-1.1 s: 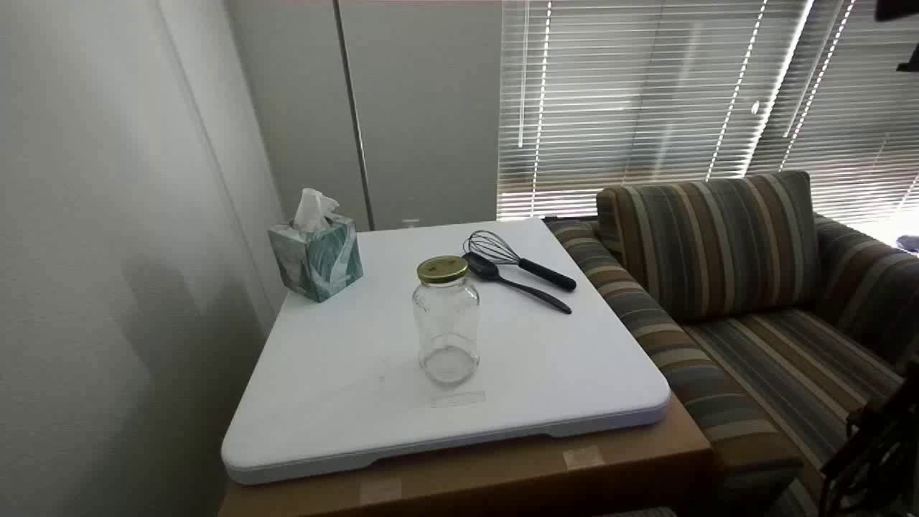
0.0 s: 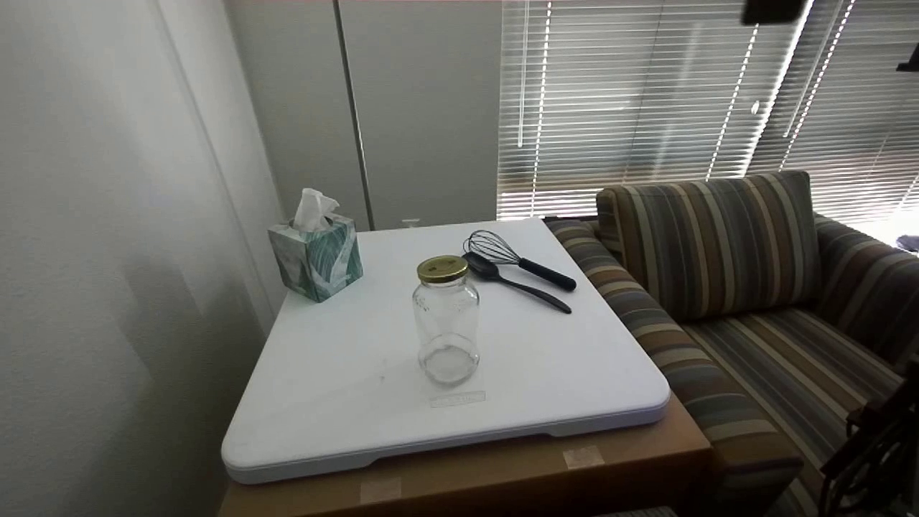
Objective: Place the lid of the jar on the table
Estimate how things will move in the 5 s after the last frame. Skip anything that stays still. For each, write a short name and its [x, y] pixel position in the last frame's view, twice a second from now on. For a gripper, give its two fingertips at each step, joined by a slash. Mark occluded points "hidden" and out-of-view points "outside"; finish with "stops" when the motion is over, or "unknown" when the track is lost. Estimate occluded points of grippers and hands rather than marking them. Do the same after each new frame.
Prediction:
gripper: outside/[759, 11] [581, 5]/[536, 22] [503, 88]/[472, 114] [470, 118]/[439, 147] [486, 152]/[452, 180] [472, 211]/[445, 236] [441, 231]/[417, 260] [430, 243]/[410, 272] [434, 242]/[417, 271] [446, 258]/[430, 287] [444, 265]/[431, 287]

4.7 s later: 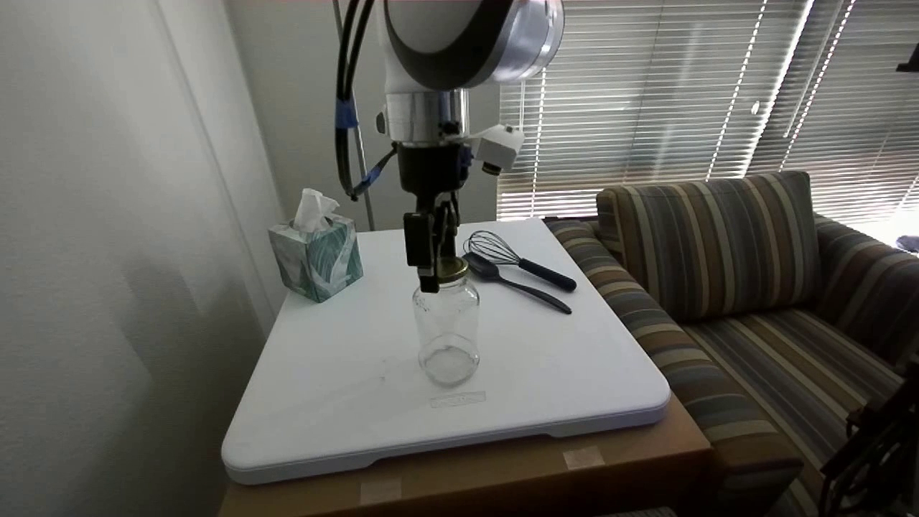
gold jar lid: [442, 269] [440, 263] [435, 236] [454, 204] [504, 240] [544, 288] [569, 322] [576, 337] [578, 349] stops
gripper: [446, 261]/[431, 289] [442, 262]/[430, 284] [432, 236]/[420, 257] [455, 194]/[441, 212] [509, 231]/[487, 248] [553, 285]/[528, 301] [584, 319]/[552, 332] [596, 343]/[561, 350] [597, 341]/[554, 345] [584, 292]/[535, 295] [555, 172]/[507, 177]

